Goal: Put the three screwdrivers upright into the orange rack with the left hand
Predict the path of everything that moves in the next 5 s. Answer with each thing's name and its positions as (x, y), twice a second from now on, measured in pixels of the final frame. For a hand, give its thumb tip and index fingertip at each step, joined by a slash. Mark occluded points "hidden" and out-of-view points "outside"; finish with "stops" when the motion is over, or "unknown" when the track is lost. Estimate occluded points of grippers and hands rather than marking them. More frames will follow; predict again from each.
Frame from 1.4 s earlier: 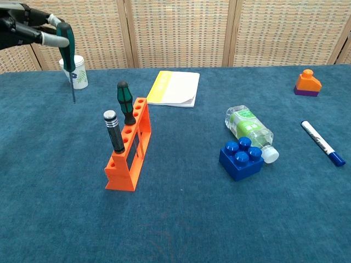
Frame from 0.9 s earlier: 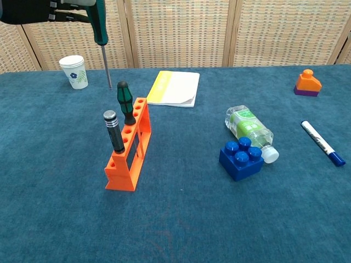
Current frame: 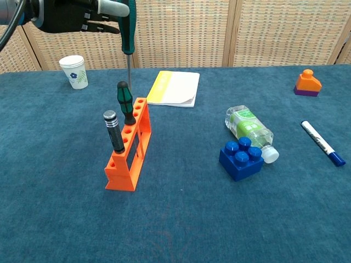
large green and black screwdriver: (128, 36) (134, 39) (135, 41) (138, 47) (138, 63) (137, 78) (137, 86) (137, 89) stops
black and silver screwdriver: (115, 135) (115, 135) (115, 135) (115, 135) (115, 136) (114, 138) (113, 140) stops
five-fingered robot hand: (128, 10)/(126, 0) (135, 14)/(132, 1) (135, 17)/(133, 3) (139, 25)/(136, 13) (138, 44)/(136, 32) (135, 60)/(134, 48) (135, 69)/(133, 57) (135, 72)/(134, 61) (133, 73)/(135, 62) (130, 69)/(139, 62) (114, 55)/(123, 35)

